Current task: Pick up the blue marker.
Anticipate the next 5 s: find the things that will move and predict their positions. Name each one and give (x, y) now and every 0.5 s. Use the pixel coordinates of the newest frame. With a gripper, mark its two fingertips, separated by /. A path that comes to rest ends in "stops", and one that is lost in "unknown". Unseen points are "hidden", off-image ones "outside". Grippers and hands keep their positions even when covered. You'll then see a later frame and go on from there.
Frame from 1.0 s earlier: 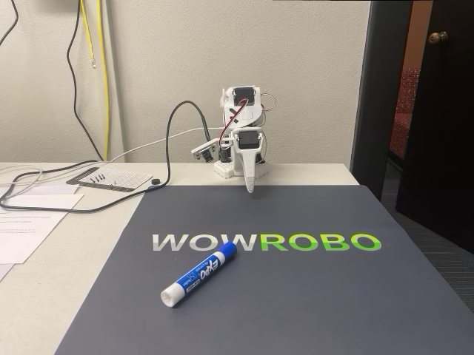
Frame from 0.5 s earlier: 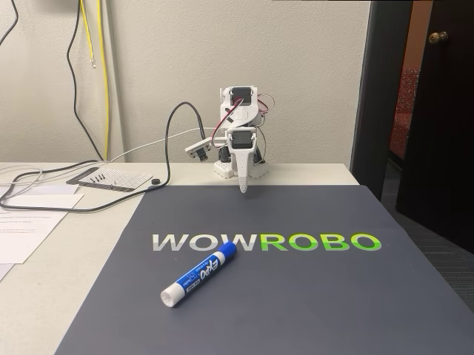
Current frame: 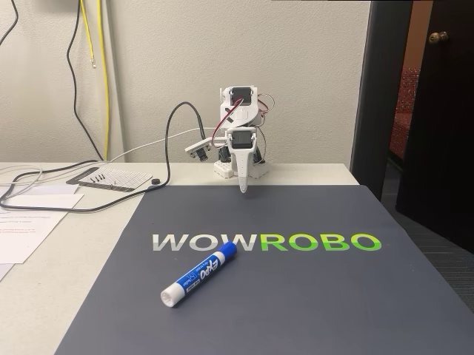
gripper: (244, 192)/(244, 192) (244, 192)/(244, 192) (244, 192)/(244, 192) (244, 187)/(244, 187) (245, 149)/(245, 149) (246, 141)/(246, 141) (249, 155)/(249, 155) (244, 177)/(252, 176) (203, 208)/(224, 210) (196, 239)/(215, 242) (182, 256)/(211, 263)

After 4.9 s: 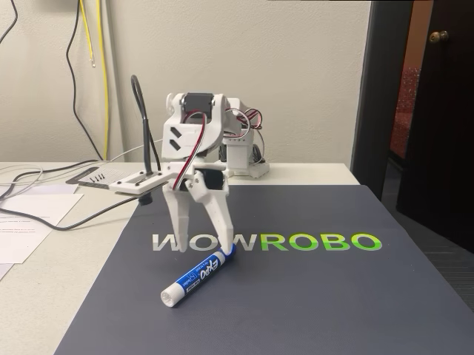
blue marker: (200, 274) (200, 274) (200, 274) (200, 268) (211, 218) (230, 143) (241, 125) (241, 127) (244, 141) (246, 155) (246, 155)
gripper: (184, 252)/(214, 259) (178, 266)/(204, 274) (192, 266)/(208, 271) (204, 267)/(209, 269) (219, 224)/(224, 225) (242, 145)/(245, 144) (249, 128)/(251, 128) (249, 130)/(251, 130) (255, 156)/(256, 156) stops

